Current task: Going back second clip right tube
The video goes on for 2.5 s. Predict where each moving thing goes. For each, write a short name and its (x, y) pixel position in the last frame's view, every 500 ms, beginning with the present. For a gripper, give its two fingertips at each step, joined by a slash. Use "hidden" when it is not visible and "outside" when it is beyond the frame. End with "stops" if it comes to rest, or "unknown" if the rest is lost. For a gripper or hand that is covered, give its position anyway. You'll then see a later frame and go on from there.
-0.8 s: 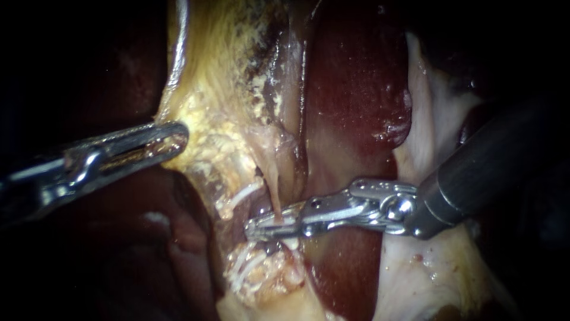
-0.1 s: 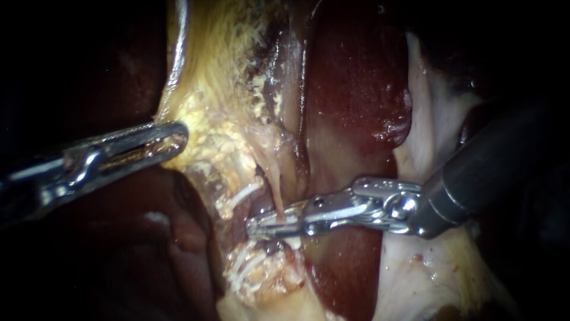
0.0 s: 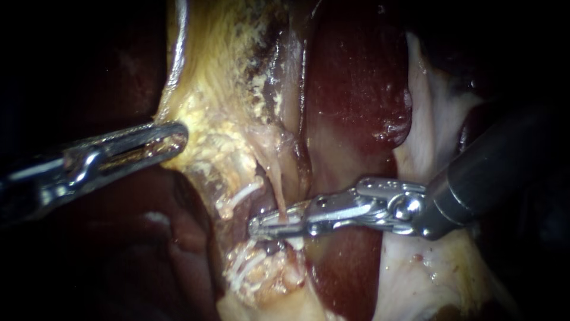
left gripper: (186, 129)/(183, 143) (182, 125)/(179, 138) (178, 123)/(175, 137) (176, 122)/(173, 136) (180, 122)/(177, 136) (183, 122)/(181, 136)
right gripper: (251, 223)/(250, 234) (254, 217)/(252, 255) (267, 199)/(263, 244) (300, 175)/(305, 229) (321, 155)/(328, 214) (330, 144)/(338, 205)

